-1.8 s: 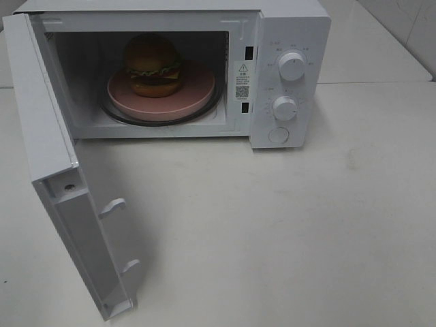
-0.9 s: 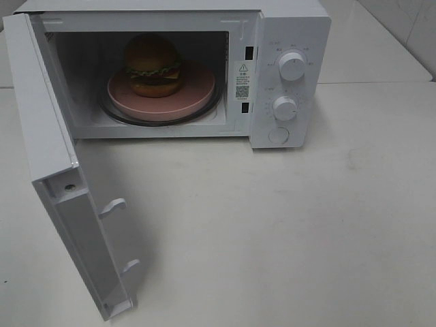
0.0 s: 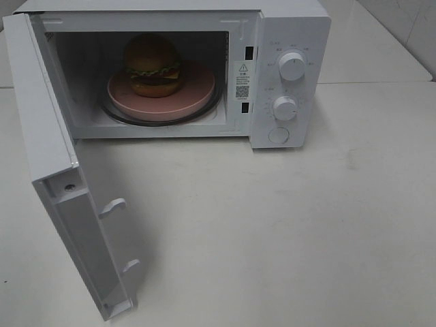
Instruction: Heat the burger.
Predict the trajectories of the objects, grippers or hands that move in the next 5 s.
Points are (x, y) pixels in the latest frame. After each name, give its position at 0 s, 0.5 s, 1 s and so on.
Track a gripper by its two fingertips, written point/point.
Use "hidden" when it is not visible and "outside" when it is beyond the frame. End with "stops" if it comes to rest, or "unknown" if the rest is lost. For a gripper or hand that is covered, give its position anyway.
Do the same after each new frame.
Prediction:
white microwave door: (66, 163) (66, 163) (66, 163) (66, 163) (66, 163) (66, 163) (66, 163) (100, 142) (134, 108) (141, 88) (141, 83)
left gripper: outside outside outside outside outside outside (22, 132)/(26, 141) (68, 133)/(73, 140) (111, 98)/(115, 105) (142, 74)/(147, 80) (172, 81)/(177, 85)

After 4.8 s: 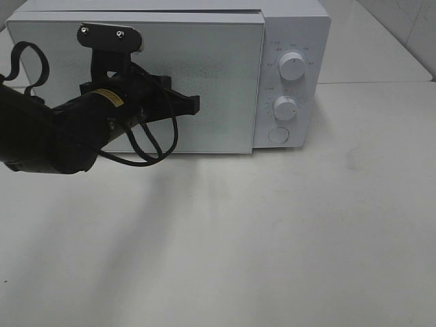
left gripper: (164, 78)/(170, 82) (183, 85)/(189, 89) (183, 86)/(190, 91) (179, 115)/(185, 122) (165, 186)/(171, 198) outside outside outside outside outside outside

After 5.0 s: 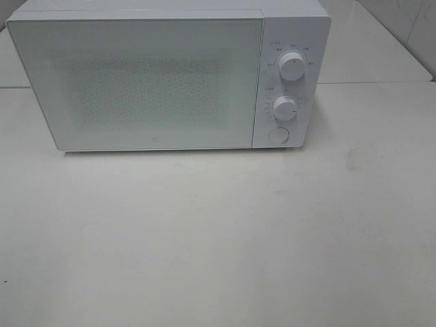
right gripper: outside outside outside outside outside (426, 106)/(431, 93) (390, 91)/(418, 70) (373, 69)/(401, 59) (349, 82)/(409, 79) (320, 104)/(376, 110) (304, 123)/(356, 130)

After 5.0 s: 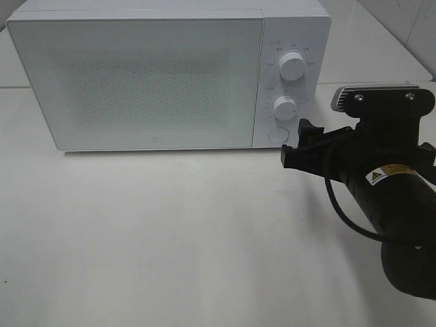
right gripper: (304, 123)/(356, 130) (281, 118)/(329, 122) (270, 109)/(314, 112) (265, 105)/(309, 106) (265, 104)/(305, 105) (270, 105)/(300, 106) (273, 105)/(297, 106) (275, 103)/(296, 109) (277, 100)/(294, 114) (280, 98)/(290, 118) (285, 97)/(285, 119)

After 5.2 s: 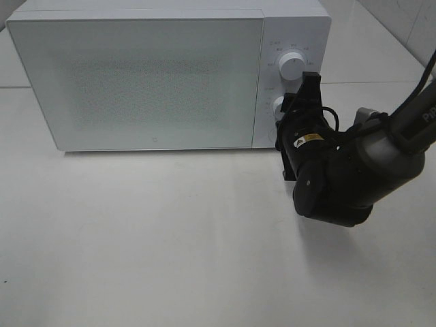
right gripper: (287, 97)/(283, 120) (286, 96)/(284, 121) (288, 94)/(285, 128) (291, 100)/(291, 146) (293, 103)/(289, 138) (290, 106)/(282, 129) (267, 126)/(263, 150) (257, 143)/(257, 171) (306, 157)/(310, 187) outside outside

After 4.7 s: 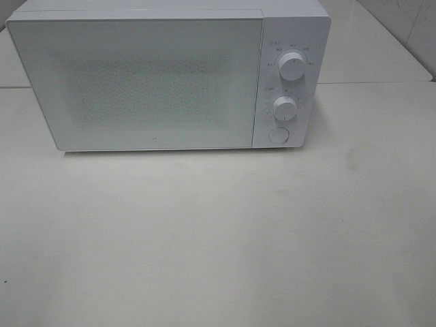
right gripper: outside outside outside outside outside outside outside outside (386, 85)/(412, 71) (384, 90)/(416, 86) (352, 121)/(398, 120)

